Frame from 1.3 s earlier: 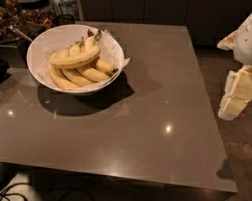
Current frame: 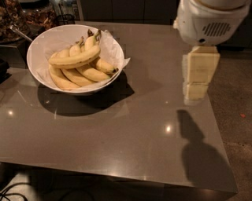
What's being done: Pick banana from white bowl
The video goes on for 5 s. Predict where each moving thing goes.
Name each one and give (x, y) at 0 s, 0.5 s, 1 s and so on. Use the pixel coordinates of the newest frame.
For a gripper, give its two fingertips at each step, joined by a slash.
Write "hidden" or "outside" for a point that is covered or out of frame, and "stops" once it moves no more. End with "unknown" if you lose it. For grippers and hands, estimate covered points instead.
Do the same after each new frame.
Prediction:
robot gripper: (192, 102)/(175, 25) (180, 93)/(165, 12) (160, 81)/(148, 5) (140, 70)/(128, 2) (133, 67)/(120, 2) (114, 63)/(102, 2) (98, 64)/(86, 11) (91, 67)/(81, 19) (87, 67)/(77, 27) (84, 68)/(75, 31) (84, 71)/(75, 36)

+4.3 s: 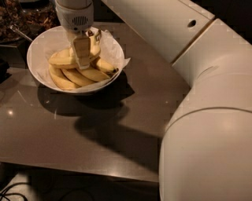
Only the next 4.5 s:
yellow banana: (76, 59) (76, 59) (75, 58) (75, 55) (75, 55) (79, 51) (80, 49) (79, 48) (78, 50) (76, 57)
robot gripper: (84, 68)/(75, 30) (84, 70)/(75, 34) (83, 69)/(76, 40) (82, 65)/(77, 47) (81, 64)/(78, 49) (86, 61)/(82, 46) (87, 60)/(83, 44) (87, 60)/(84, 44) (87, 62)/(84, 45) (85, 69)/(82, 52)

